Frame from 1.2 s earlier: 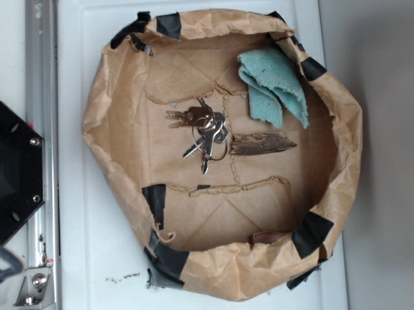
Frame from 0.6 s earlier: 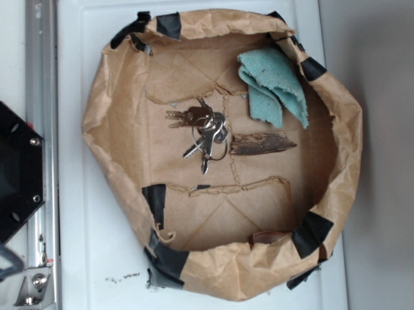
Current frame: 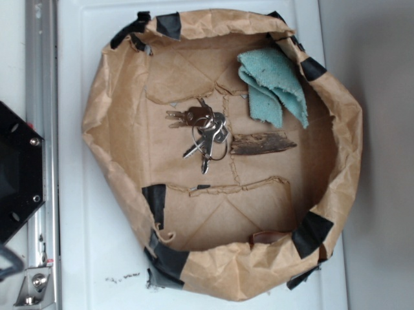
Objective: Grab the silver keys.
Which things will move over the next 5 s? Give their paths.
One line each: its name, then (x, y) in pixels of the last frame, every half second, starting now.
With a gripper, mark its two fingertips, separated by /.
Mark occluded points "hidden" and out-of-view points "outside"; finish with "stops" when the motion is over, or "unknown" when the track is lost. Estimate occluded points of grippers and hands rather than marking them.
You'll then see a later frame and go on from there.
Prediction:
robot's right gripper: outside (154, 123)/(158, 213) (180, 102)/(158, 184) (184, 101)/(161, 182) (253, 101)/(216, 161) (246, 115)/(202, 164) (245, 124)/(198, 171) (246, 123)/(199, 171) (229, 128)/(183, 165) (215, 133)/(169, 169) (225, 140)/(180, 176)

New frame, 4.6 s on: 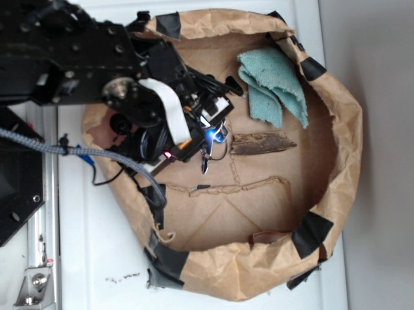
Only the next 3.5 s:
bunch of silver keys: (202, 131) (202, 131) hidden hidden hidden hidden hidden (194, 123)
brown piece of wood: (262, 143) (262, 143) (262, 143) (262, 142) (262, 142) (276, 147) (280, 148) (280, 148)
robot's right gripper: (216, 135)/(169, 171) (225, 141)/(181, 177) (242, 143)/(202, 178) (244, 149)/(220, 174) (236, 153)/(224, 165) (249, 136)/(238, 149) (256, 96)/(242, 113) (211, 126)/(197, 143)

